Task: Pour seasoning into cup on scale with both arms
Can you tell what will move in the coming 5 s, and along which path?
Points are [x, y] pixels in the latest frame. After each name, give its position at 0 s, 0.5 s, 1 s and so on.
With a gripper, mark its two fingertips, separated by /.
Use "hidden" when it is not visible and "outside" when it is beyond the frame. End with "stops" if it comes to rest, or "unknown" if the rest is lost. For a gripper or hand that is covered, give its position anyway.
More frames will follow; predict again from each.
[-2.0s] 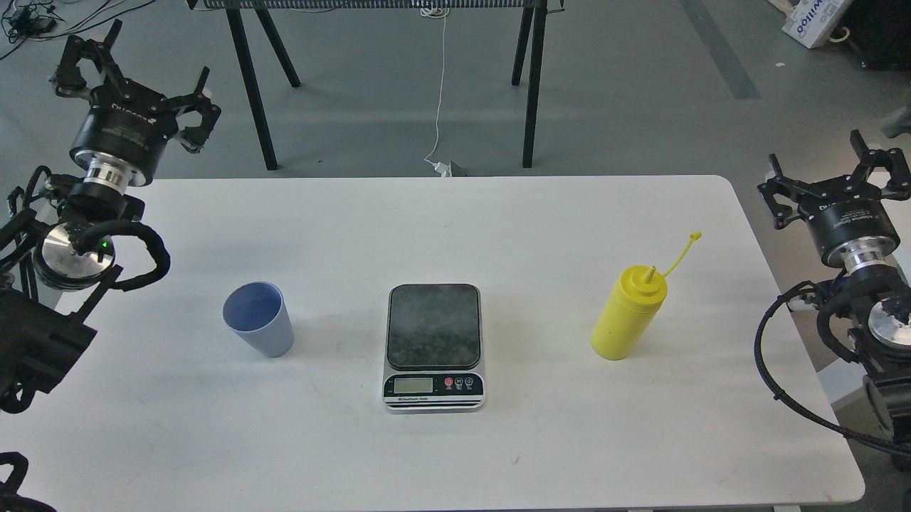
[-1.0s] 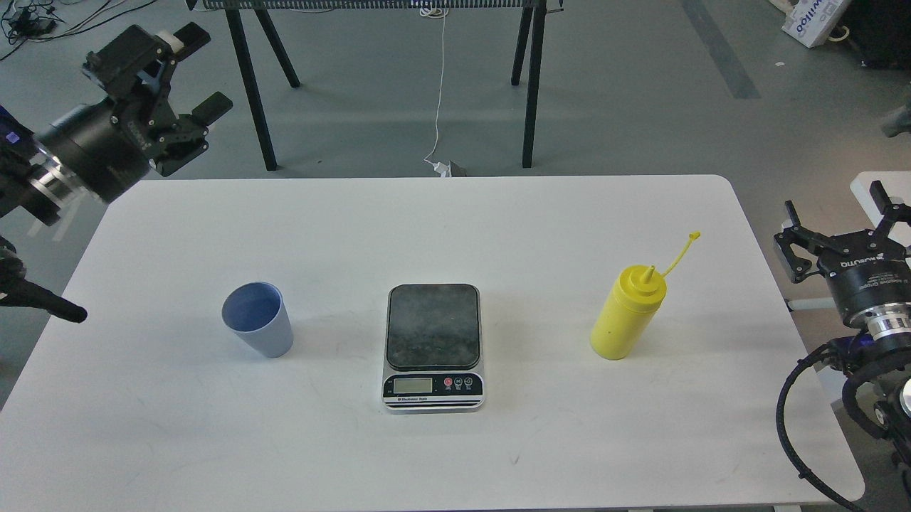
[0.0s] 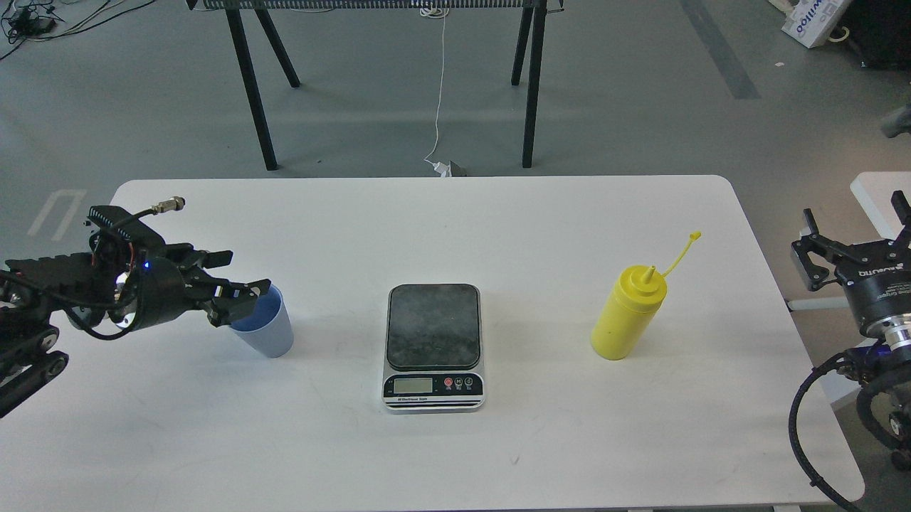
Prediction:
blue plastic cup: [259, 319] [259, 319] [287, 273] [400, 297] [434, 310] stops
robot's left gripper: [274, 285]/[241, 258] [248, 303]/[243, 300] [275, 256]/[274, 255] [422, 258]/[421, 257] [433, 296]/[419, 277] [475, 240]/[434, 224] outside/[386, 63] outside/[234, 51] outside/[225, 39] stops
robot's right gripper: [899, 194]/[816, 209] [905, 189]/[821, 205] [906, 190]/[821, 206] outside/[832, 212] outside/[846, 215] outside/[843, 241] [811, 353]/[741, 370] [726, 322]/[661, 343] [702, 316]/[641, 334] [672, 308]/[614, 326] [636, 267]/[598, 280]

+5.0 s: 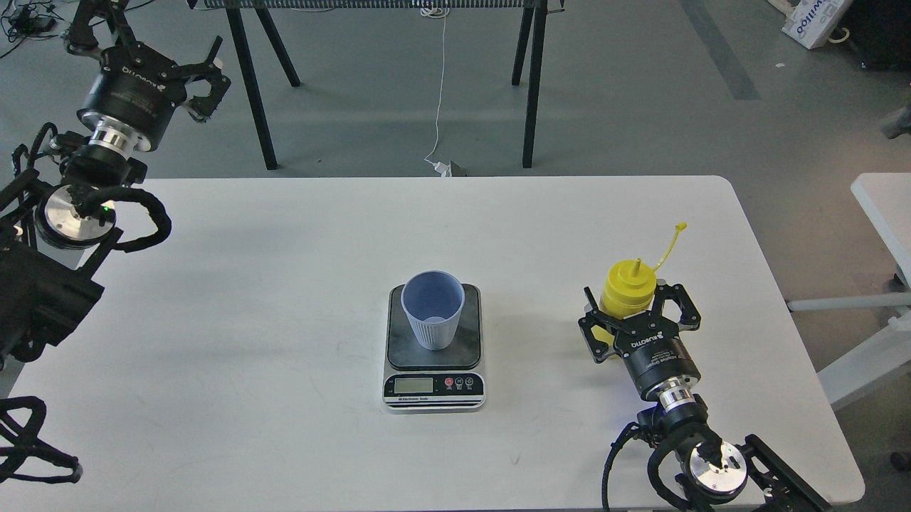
yellow squeeze bottle: [622, 303] [628, 287] [625, 140] [519, 142] [459, 153] [434, 172] [510, 136] [638, 132] [684, 218] [672, 279] [670, 299]
robot's left gripper: outside/[219, 39] outside/[214, 34] outside/[206, 16] [148, 2]/[217, 56] [153, 3]/[222, 55] [155, 0]/[225, 53] outside/[207, 36] outside/[220, 32] [173, 2]/[241, 55] [180, 9]/[247, 61] [181, 3]/[248, 55]
robot's right gripper: [638, 268]/[598, 282] [631, 254]/[611, 261] [603, 100]/[585, 121] [463, 143]/[466, 159] [418, 179]/[431, 182] [400, 211]/[413, 206] [433, 173]/[444, 176] [596, 113]/[594, 128] [707, 172]/[692, 183] [669, 247]/[649, 255] [685, 265]/[634, 284]

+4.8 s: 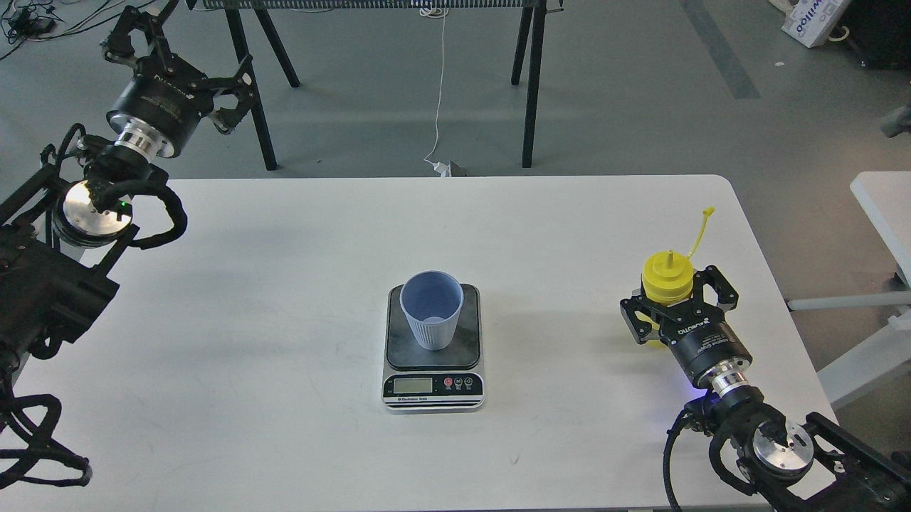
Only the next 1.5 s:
yellow squeeze bottle: [663, 294] [685, 309] [703, 309] [703, 309]
robot's right gripper: [678, 260]/[637, 275] [717, 289]/[659, 311] [776, 315]/[718, 345] [874, 161]/[806, 211]

